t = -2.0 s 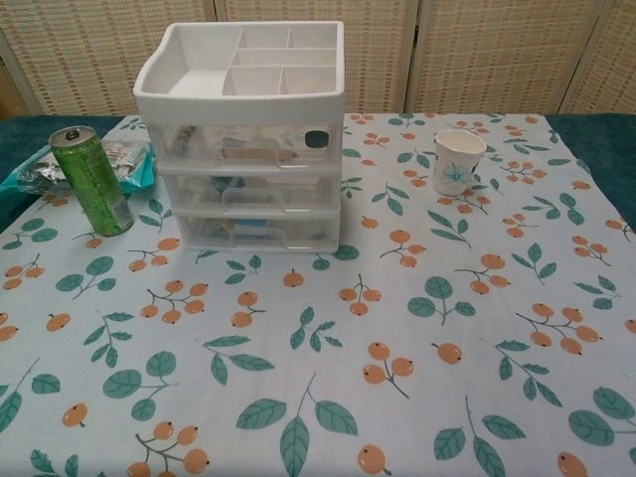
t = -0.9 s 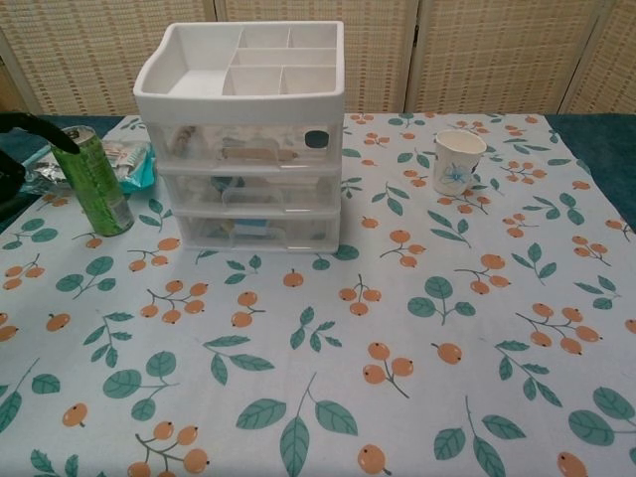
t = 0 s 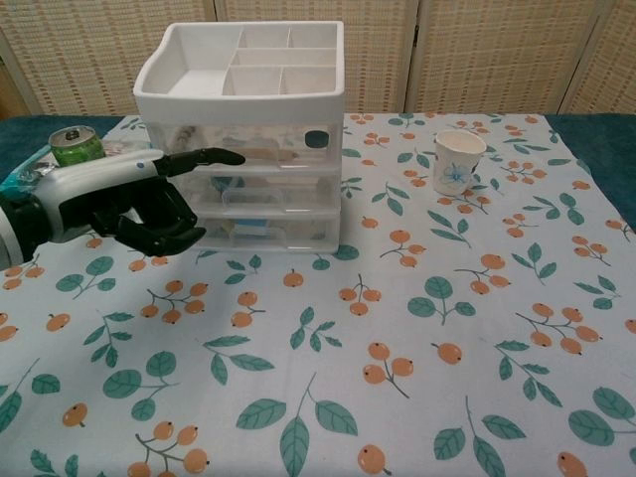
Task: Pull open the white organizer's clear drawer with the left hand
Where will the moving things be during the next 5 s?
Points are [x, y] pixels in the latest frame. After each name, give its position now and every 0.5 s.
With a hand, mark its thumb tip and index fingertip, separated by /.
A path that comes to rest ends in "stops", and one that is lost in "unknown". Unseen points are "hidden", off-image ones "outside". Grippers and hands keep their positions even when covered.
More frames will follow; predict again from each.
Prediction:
clear plastic drawer: [247, 139] [247, 139] [247, 139] [248, 140] [251, 144] [249, 151] [247, 155] stops
dark green bottle cap: [317, 138] [317, 138] [317, 138] [318, 139] [321, 142] [321, 149] [320, 154] stops
black and silver robot hand: [205, 231]/[244, 160] [227, 230]/[256, 162] [238, 226]/[265, 160] [250, 221]/[276, 162] [252, 217]/[282, 166] [245, 227]/[279, 178] [235, 234]/[274, 185] [215, 224]/[260, 171] [167, 192]/[215, 136] [166, 194]/[214, 147] [168, 195]/[215, 159]

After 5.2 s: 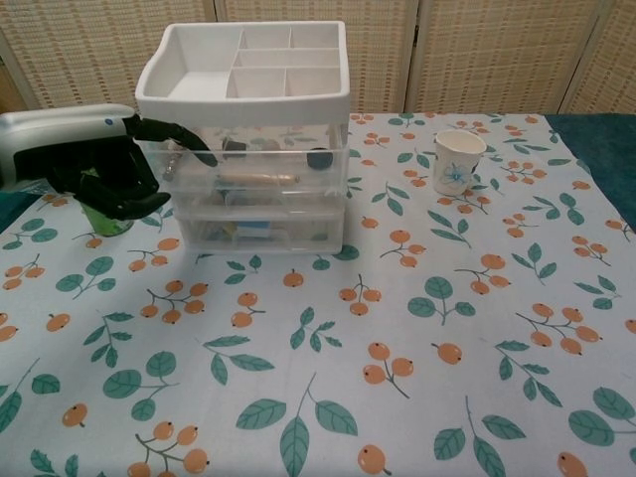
clear plastic drawer: [246, 160] [247, 168] [247, 177] [243, 185] [240, 186] stops
dark green bottle cap: [319, 159] [322, 170] [326, 184] [326, 196] [323, 197] stops
black and silver robot hand: [169, 196]/[216, 164] [163, 207]/[214, 178] [157, 223]/[213, 193] [150, 236]/[209, 206] [135, 231]/[202, 176] [120, 192]/[193, 139] [131, 136]/[206, 127] [173, 140]/[255, 145] [211, 164]/[294, 166] [235, 182]/[317, 180] [243, 191]/[322, 192]

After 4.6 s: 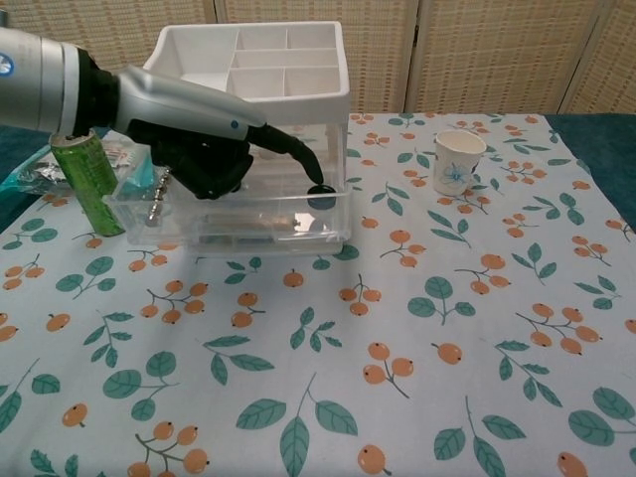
dark green bottle cap: [321, 197] [322, 199] [322, 201] [314, 202] [294, 201] [273, 202] [257, 204] stops
black and silver robot hand: [240, 185]/[321, 183] [243, 193]/[322, 194] [242, 197]/[317, 198] [241, 194]/[306, 199] [232, 185]/[287, 198] [224, 180]/[267, 198] [219, 172]/[250, 198] [225, 151]/[263, 164] [223, 149]/[276, 137] [219, 173]/[284, 139] [223, 189]/[282, 164]

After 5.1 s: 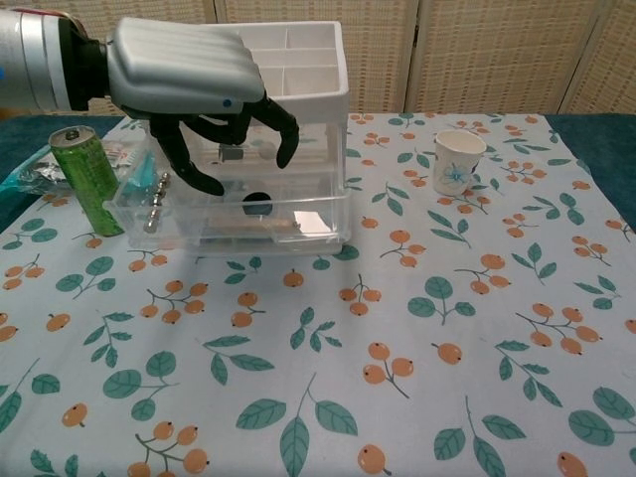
dark green bottle cap: [257, 204] [257, 204] [257, 204] [257, 204] [257, 204] [257, 205] [255, 208] [252, 211] [249, 214] [247, 204] [227, 155]
black and silver robot hand: [223, 192]/[280, 167] [221, 208]/[277, 180] [225, 211]/[278, 187] [225, 212]/[278, 192] [226, 212]/[277, 196] [229, 212]/[273, 198] [232, 213]/[268, 201] [235, 214]/[265, 204] [235, 217]/[262, 207] [233, 208]/[260, 197] [213, 163]/[237, 149]

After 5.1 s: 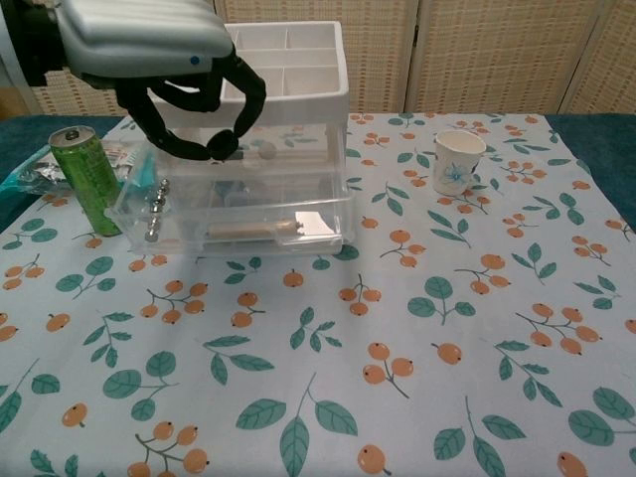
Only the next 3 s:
dark green bottle cap: [223, 145] [111, 129] [75, 219] [78, 261] [88, 294] stops
black and silver robot hand: [209, 154]/[233, 139] [100, 141]/[122, 120] [64, 230]/[85, 211] [62, 251]/[89, 228] [44, 228]/[78, 199] [11, 186]/[44, 152] outside

